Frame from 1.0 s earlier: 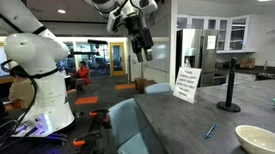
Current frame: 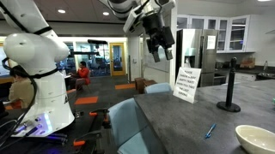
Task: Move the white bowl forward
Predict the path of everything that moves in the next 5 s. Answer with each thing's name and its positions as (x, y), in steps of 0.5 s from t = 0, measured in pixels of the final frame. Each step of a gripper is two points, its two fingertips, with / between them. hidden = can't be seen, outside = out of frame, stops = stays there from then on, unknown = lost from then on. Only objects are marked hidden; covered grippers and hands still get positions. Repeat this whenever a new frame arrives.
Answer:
white bowl: (259, 141) (259, 141) (259, 141) (259, 141) (259, 141) (260, 142) (262, 146) (257, 148) (237, 142) (203, 145) (201, 146)
gripper: (170, 59)/(158, 62) (215, 89)/(197, 88) (244, 111)/(220, 106) (253, 125)/(228, 118) (250, 134)/(226, 126) (247, 139)/(234, 135) (247, 141)/(244, 139) (243, 141)/(240, 139) (221, 132)/(219, 131) (192, 139)/(191, 137) (184, 136)/(183, 135)

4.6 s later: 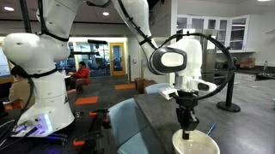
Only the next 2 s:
white bowl: (195, 146) (202, 146) (208, 145) (215, 149) (217, 152)
gripper: (187, 139)/(185, 137) (185, 135)/(184, 134) (194, 136)/(193, 134) (202, 142)/(200, 141) (210, 146)/(204, 142)

